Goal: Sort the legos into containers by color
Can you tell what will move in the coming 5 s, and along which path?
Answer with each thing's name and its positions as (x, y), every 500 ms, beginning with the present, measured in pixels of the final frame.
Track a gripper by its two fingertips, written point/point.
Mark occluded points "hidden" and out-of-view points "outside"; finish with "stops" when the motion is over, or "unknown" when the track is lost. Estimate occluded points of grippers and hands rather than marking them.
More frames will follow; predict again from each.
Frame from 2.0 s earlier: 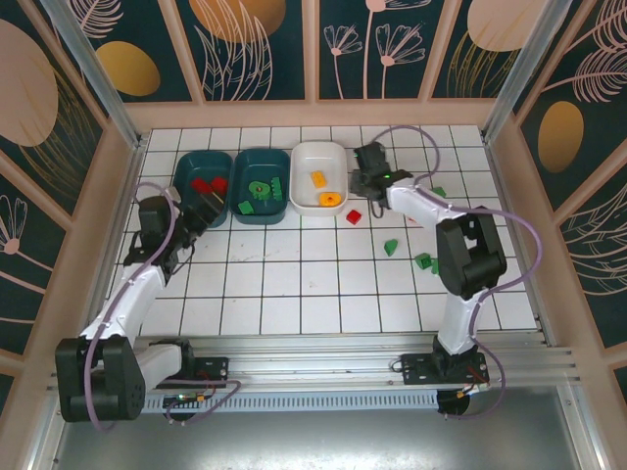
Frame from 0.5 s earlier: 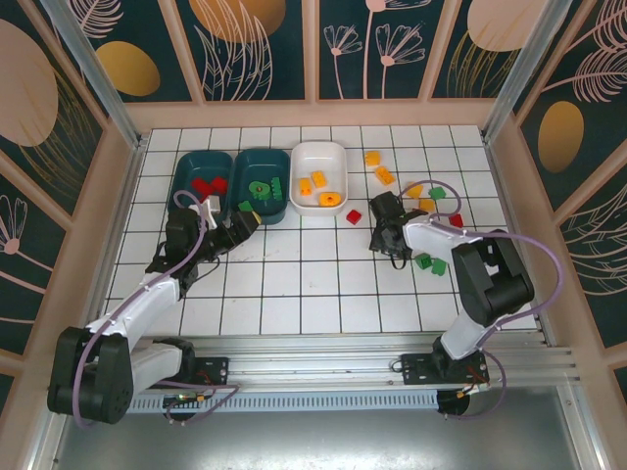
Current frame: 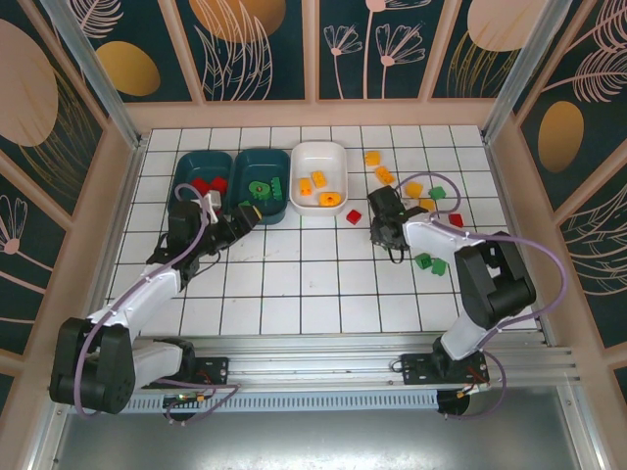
green wedge lego: (389, 245) hidden hidden (274, 203) stops
green square lego: (423, 260) hidden hidden (423, 260) hidden hidden hidden hidden hidden (253, 202) hidden
robot's left gripper: (242, 227)/(258, 214) (196, 221)/(212, 197) (207, 217)/(221, 196) (266, 229)/(282, 219) (283, 228)/(300, 221) (282, 228)/(300, 221) (282, 229)/(300, 221) (215, 212)/(235, 191) (201, 233)/(219, 209) (227, 224)/(242, 205) (296, 226)/(314, 218)
robot's right gripper: (382, 236)/(391, 238) (278, 182)/(286, 182) (270, 183)/(291, 181) (406, 240)/(428, 251) (410, 252)/(430, 264) (400, 250)/(418, 259) (403, 245)/(412, 250) (336, 202)/(346, 203) (261, 189)/(276, 187) (292, 194)/(314, 191) (428, 252)/(450, 269)

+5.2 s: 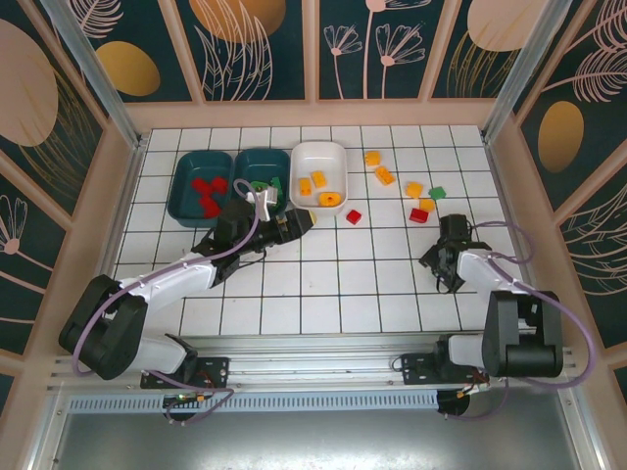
green stepped lego: hidden hidden hidden (422, 229) hidden hidden hidden (245, 187) hidden hidden hidden
robot's left gripper: (296, 225)/(314, 218) (292, 227)/(312, 220) (285, 225)/(306, 218) (281, 222)/(302, 214) (280, 222)/(301, 213) (221, 215)/(240, 195) (212, 235)/(226, 211) (229, 228)/(243, 207) (276, 221)/(293, 207) (275, 220)/(292, 206) (267, 219)/(286, 205)
robot's right gripper: (430, 263)/(449, 279) (431, 268)/(437, 273) (412, 245)/(429, 255) (412, 222)/(432, 230) (414, 227)/(424, 230) (355, 216)/(364, 216) (251, 178)/(270, 177) (340, 170)/(362, 173) (427, 182)/(446, 193) (432, 189)/(445, 199) (435, 190)/(440, 194)

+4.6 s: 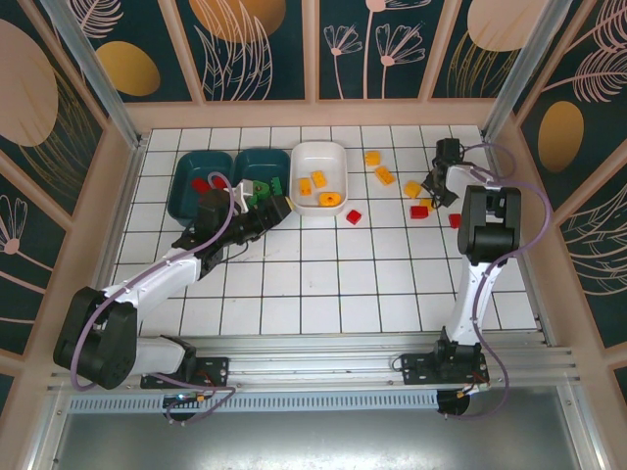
orange rounded lego: (412, 189) (412, 189) (412, 189) (412, 189) (412, 189) (417, 190) (424, 191) (431, 192) (431, 191) (340, 166) (330, 180)
robot's left gripper: (274, 220)/(292, 206) (259, 217)/(279, 202) (200, 233)/(215, 207) (212, 235)/(227, 210) (255, 227)/(271, 210) (277, 223)/(294, 209) (279, 221)/(296, 207) (279, 221)/(296, 207) (271, 217)/(291, 203) (236, 225)/(256, 205) (246, 225)/(265, 207)
robot's right gripper: (433, 187)/(445, 197) (434, 187)/(440, 192) (307, 160)/(315, 161) (270, 168)/(288, 169) (385, 158)/(404, 161) (407, 187)/(428, 188) (423, 192)/(441, 194) (427, 185)/(443, 188) (430, 183)/(440, 186) (330, 152)/(339, 153) (340, 153)/(357, 154)

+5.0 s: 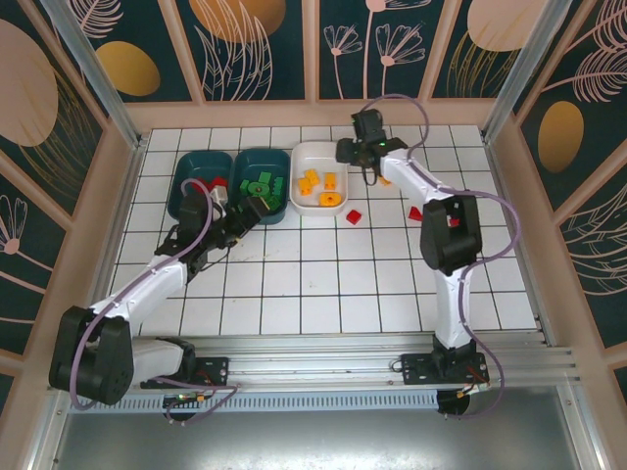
long orange lego: (385, 175) (368, 172) (350, 168) (333, 164) (322, 185) (322, 185) (322, 185) (322, 185) hidden hidden hidden
robot's left gripper: (248, 225)/(266, 207) (291, 223)/(308, 212) (292, 222)/(309, 210) (254, 205)/(276, 189) (257, 215)/(278, 200) (266, 214)/(285, 203) (265, 216)/(285, 205) (263, 218)/(283, 206) (204, 221)/(221, 197) (182, 235)/(196, 208) (187, 233)/(201, 207)
robot's right gripper: (343, 152)/(361, 154) (378, 176)/(399, 174) (388, 176)/(395, 176) (332, 168)/(340, 167) (335, 182)/(356, 180) (350, 223)/(370, 219) (349, 218)/(364, 212) (356, 220)/(364, 217) (294, 201)/(303, 197) (216, 186)/(224, 182) (203, 197)/(220, 187)

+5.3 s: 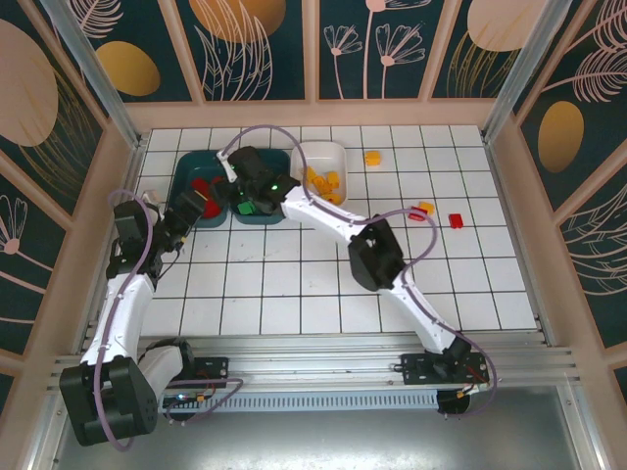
red rectangular lego: (417, 213) (417, 213) hidden hidden hidden (204, 203) (205, 194) stops
robot's left gripper: (188, 223)/(202, 199) (281, 229)/(299, 218) (290, 219)/(310, 210) (285, 220)/(307, 212) (236, 212)/(258, 195) (182, 239)/(198, 212) (189, 235)/(204, 208) (237, 226)/(253, 208) (282, 221)/(300, 208) (278, 221)/(297, 210) (268, 219)/(289, 206)
robot's right gripper: (215, 187)/(234, 177) (410, 186)/(435, 192) (406, 218)/(429, 227) (410, 211)/(423, 216) (362, 192)/(375, 195) (212, 187)/(225, 183) (209, 192)/(229, 184) (337, 164)/(361, 163) (412, 201)/(435, 210) (418, 206)/(433, 213) (407, 196)/(418, 201)

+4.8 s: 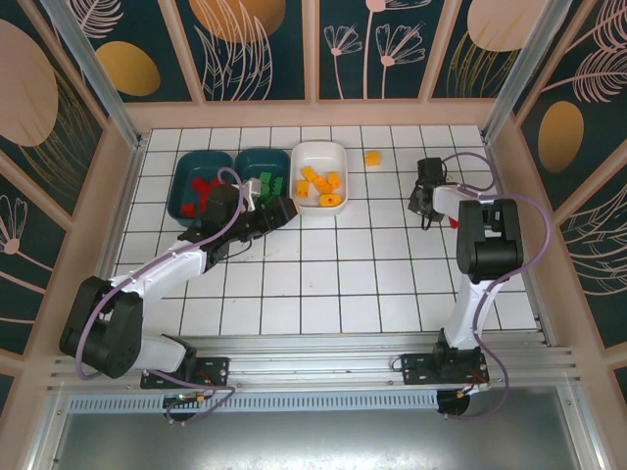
orange square lego: (372, 158) (372, 158) hidden (372, 158) hidden hidden hidden (314, 189) (305, 199) stops
robot's left gripper: (277, 220)/(297, 208) (216, 216)/(231, 193) (220, 224)/(235, 201) (239, 221)/(254, 202) (244, 218)/(259, 199) (246, 216)/(261, 197) (242, 217)/(257, 199) (268, 227)/(284, 213) (286, 229)/(302, 217) stops
robot's right gripper: (419, 205)/(431, 210) (330, 170)/(342, 171) (313, 168)/(334, 169) (373, 145)/(394, 149) (364, 158)/(383, 160) (367, 161)/(375, 162) (345, 151)/(354, 151) (337, 177)/(357, 176) (448, 209)/(469, 222) (436, 209)/(457, 218) (429, 204)/(449, 214)

